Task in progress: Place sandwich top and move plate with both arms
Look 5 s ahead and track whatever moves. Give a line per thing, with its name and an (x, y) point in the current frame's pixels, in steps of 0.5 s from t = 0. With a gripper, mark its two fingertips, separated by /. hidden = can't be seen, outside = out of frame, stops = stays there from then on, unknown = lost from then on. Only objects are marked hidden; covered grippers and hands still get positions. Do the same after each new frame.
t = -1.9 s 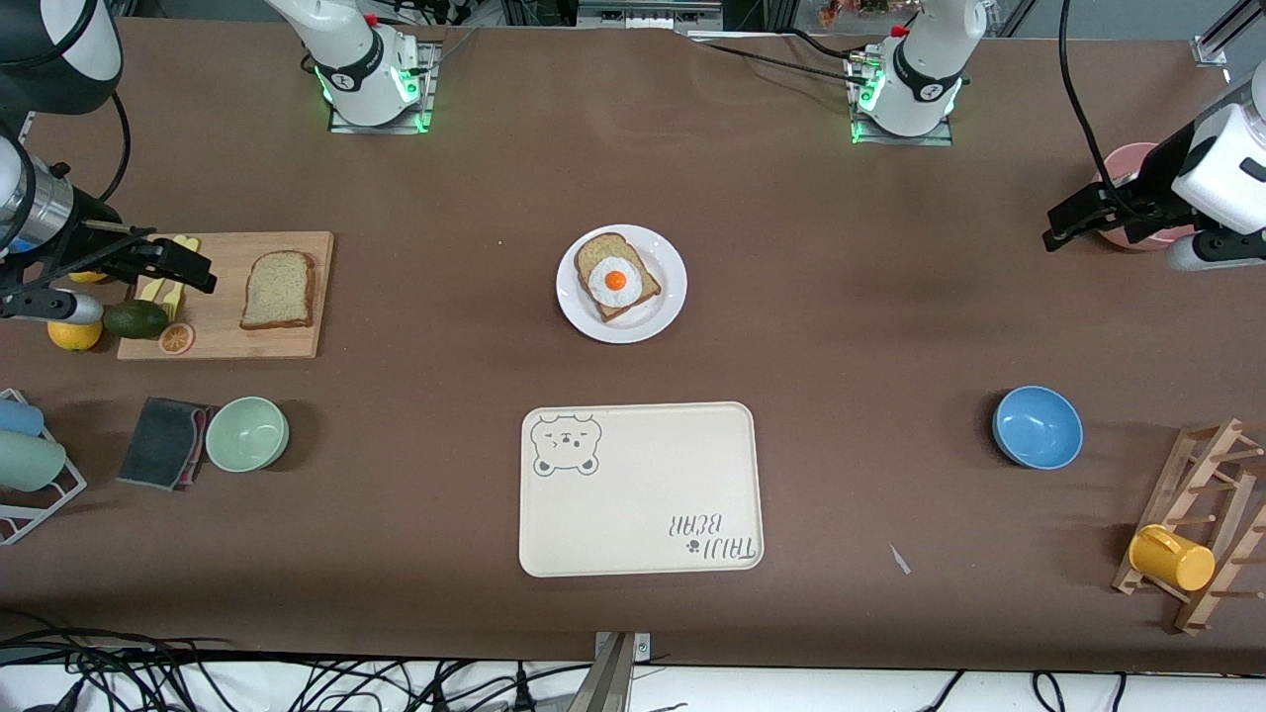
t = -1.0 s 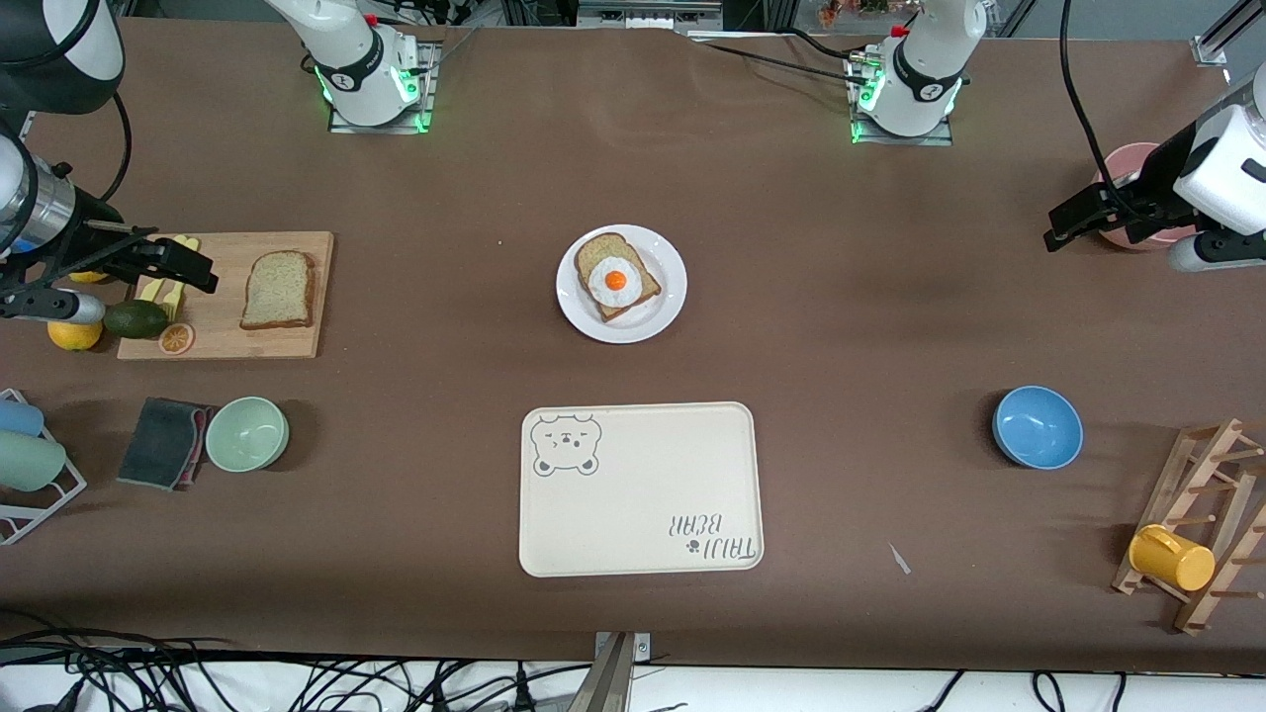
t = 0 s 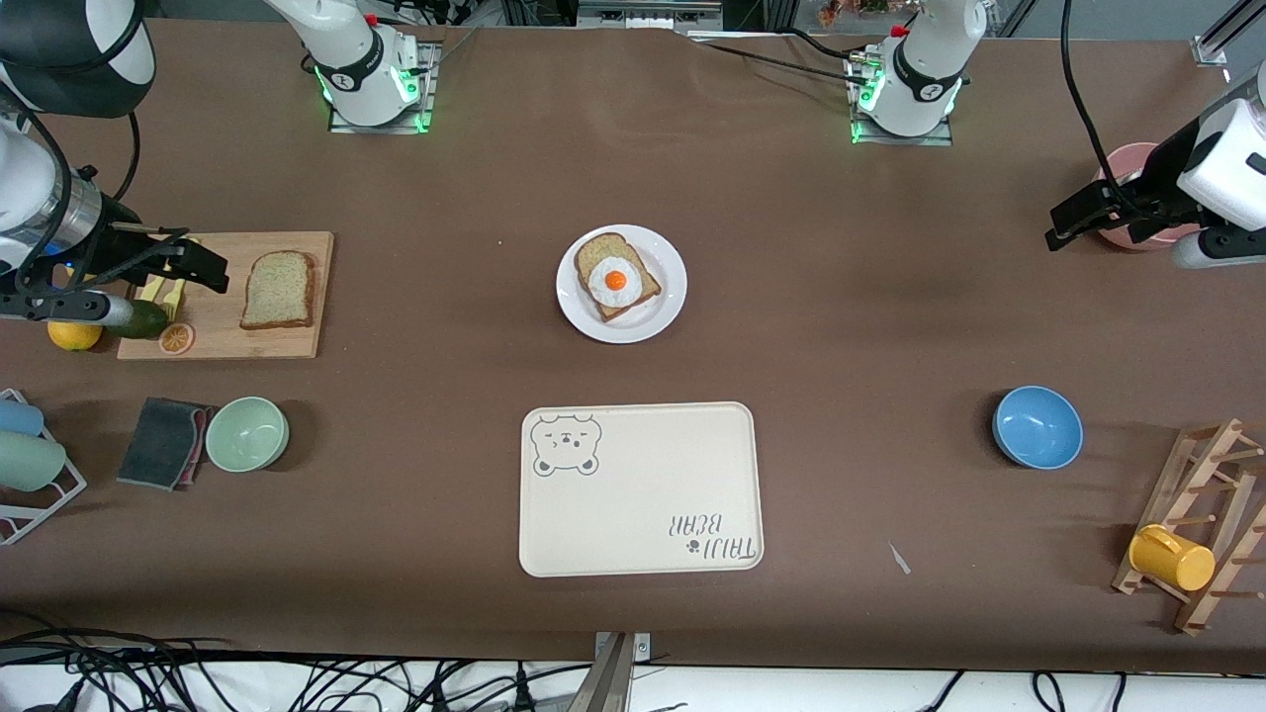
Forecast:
robot's right gripper: (149, 279)/(222, 285) (155, 285)/(228, 291) (209, 308)/(271, 312) (254, 335)/(309, 336) (295, 332)/(345, 332) (291, 314)/(340, 315) (282, 303)/(329, 306) (290, 299)/(332, 301) (288, 293)/(327, 295) (285, 288)/(317, 291) (296, 289)/(306, 290)

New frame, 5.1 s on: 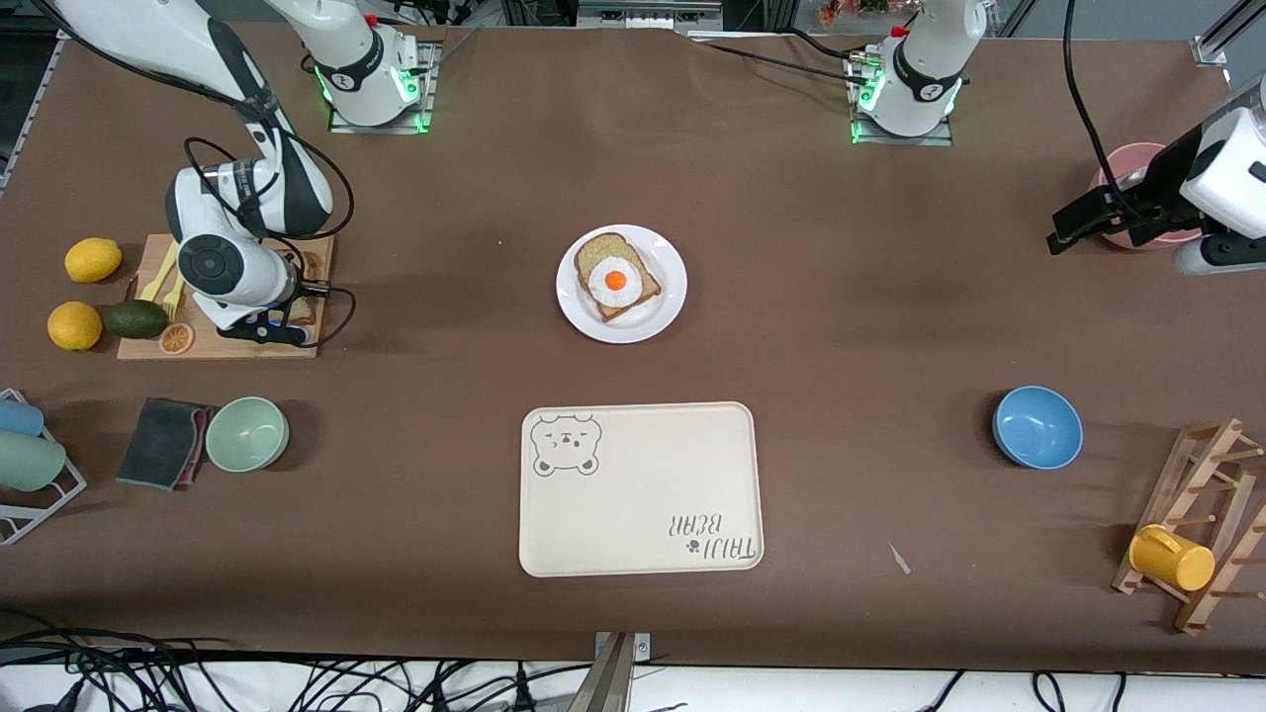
plain bread slice: (279, 289) (284, 284) (378, 267) hidden hidden (625, 273) stops
robot's left gripper: (1052, 246)/(1128, 239) (1052, 246)/(1127, 239) (1052, 246)/(1127, 239) (1052, 246)/(1128, 239) (1058, 243)/(1134, 235) (1070, 241)/(1145, 232) (1063, 249)/(1136, 239) (1050, 251)/(1123, 242) (1031, 258)/(1099, 250) (976, 274)/(1040, 268) (936, 283)/(1000, 275)
robot's right gripper: (300, 288)/(305, 289) (300, 284)/(304, 284) (403, 266)/(406, 267) (504, 236)/(507, 237) (588, 238)/(591, 239) (645, 250)/(648, 251) (637, 259)/(644, 260) (594, 274)/(639, 284) (453, 315)/(513, 330) (350, 317)/(414, 339) (266, 308)/(332, 324)

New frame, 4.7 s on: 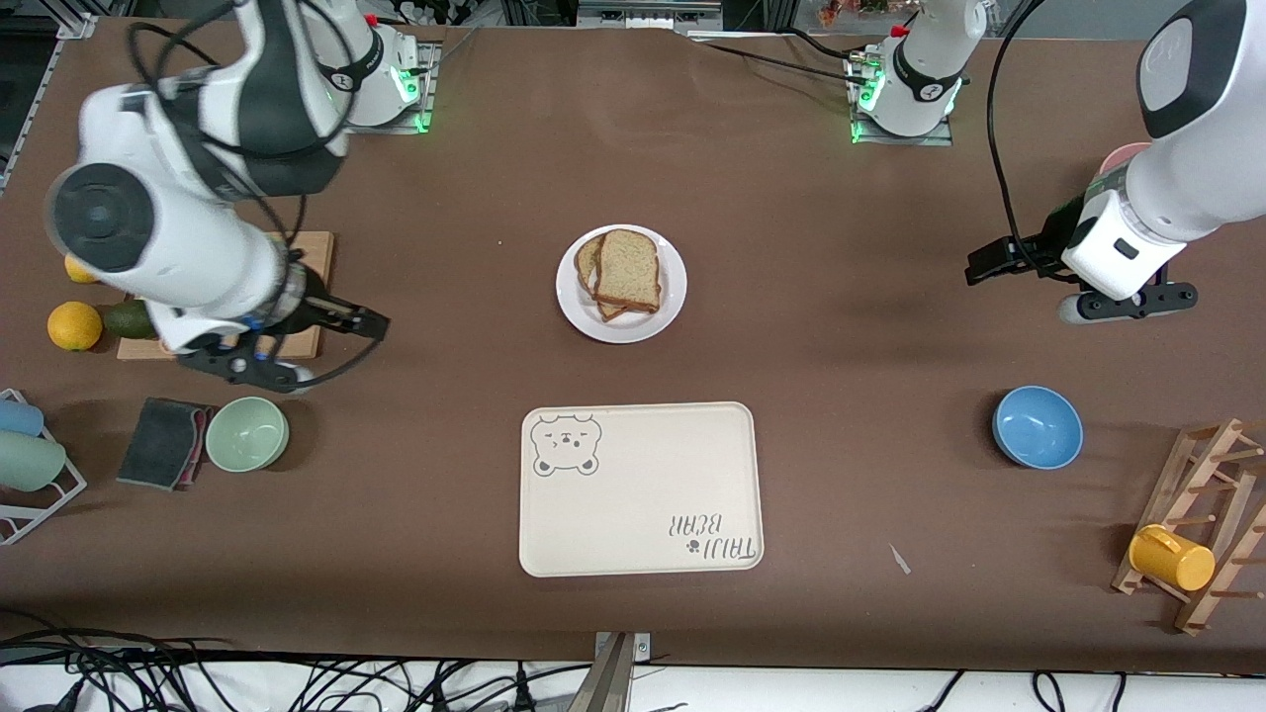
robot's left gripper: (969, 277)/(1034, 270) (873, 289)/(934, 279) (787, 315)/(841, 304) (741, 315)/(790, 306) (710, 314)/(753, 308) (712, 318)/(748, 314) (698, 300)/(726, 301) (664, 274)/(692, 279) (667, 273)/(694, 281) (665, 271)/(689, 278) (658, 268)/(678, 274)
robot's right gripper: (309, 311)/(375, 329) (246, 299)/(311, 312) (226, 283)/(294, 291) (207, 276)/(279, 283) (170, 265)/(241, 276) (192, 269)/(260, 280) (181, 295)/(250, 305) (155, 286)/(230, 297) (163, 286)/(236, 297) stops

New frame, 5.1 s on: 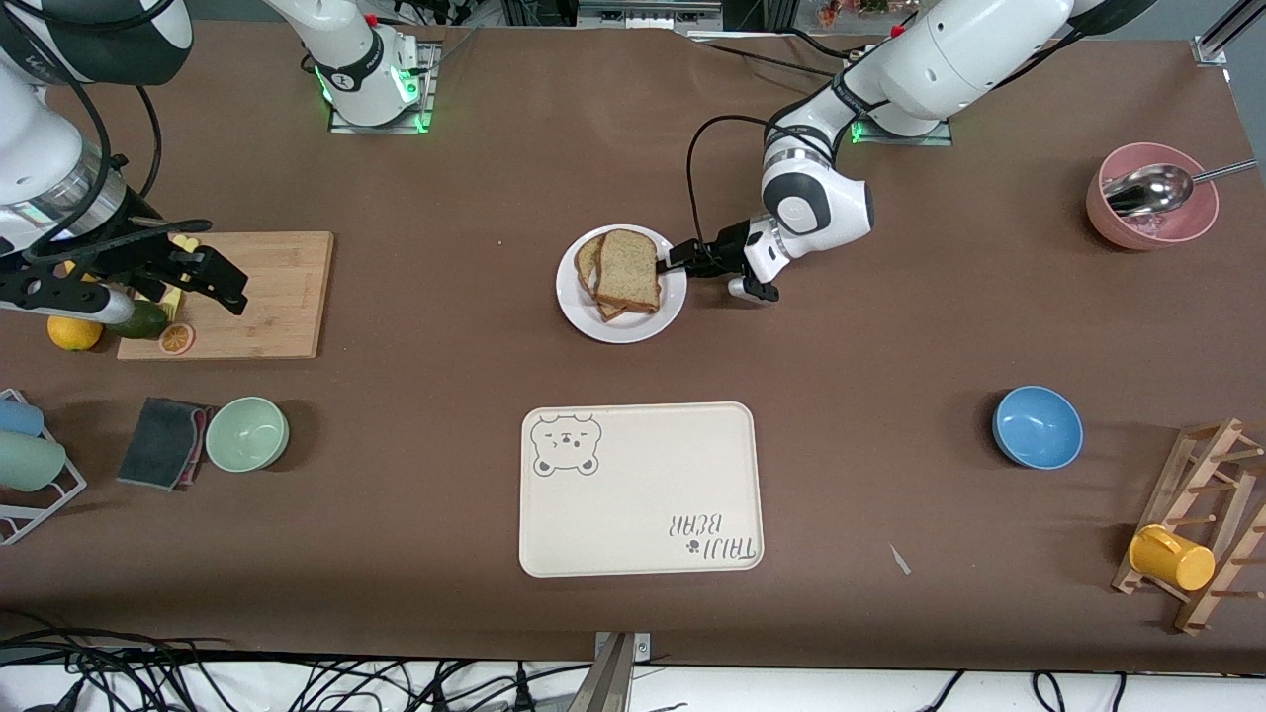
plain bread slice: (627, 269) (626, 271) (626, 273) (625, 275) (635, 309) (646, 354) (644, 408) (641, 463) (631, 459) (639, 467) (639, 467)
white round plate: (621, 283) (620, 285) (620, 287) (619, 289) (629, 323) (641, 368) (640, 422) (639, 477) stops
bread slice with fried egg: (615, 277) (615, 279) (614, 281) (613, 283) (623, 317) (633, 362) (630, 416) (627, 471) stops
robot's left gripper: (657, 269)/(675, 274) (665, 277)/(675, 280) (668, 280)/(672, 282) (667, 284)/(669, 284) (678, 312)/(679, 312) (693, 352)/(694, 352) (697, 417)/(699, 417) (686, 453)/(687, 453) (672, 443)/(675, 443) (682, 462)/(697, 459) (702, 482)/(724, 476)
robot's right gripper: (164, 295)/(238, 307) (157, 299)/(231, 311) (161, 279)/(233, 293) (143, 275)/(214, 292) (146, 280)/(215, 297) (151, 259)/(219, 274) (140, 250)/(210, 265) (125, 247)/(197, 262) stops

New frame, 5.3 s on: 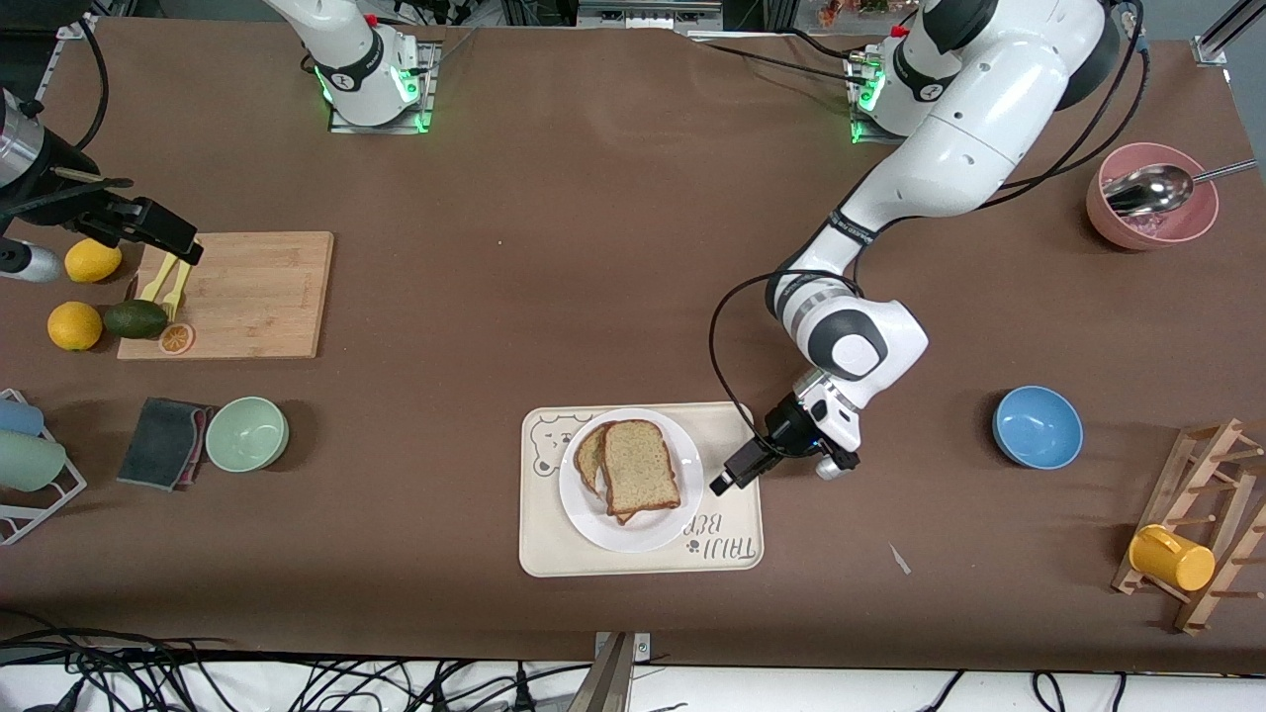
robot's left gripper: (714, 491)/(735, 484) (742, 499)/(766, 495) (772, 503)/(789, 495) (777, 466)/(806, 461) (854, 414)/(904, 411) (926, 386)/(988, 376) (1001, 349)/(1075, 333) (1115, 349)/(1183, 324) (1127, 340)/(1198, 314) (1099, 275)/(1177, 252) (1081, 268)/(1158, 247)

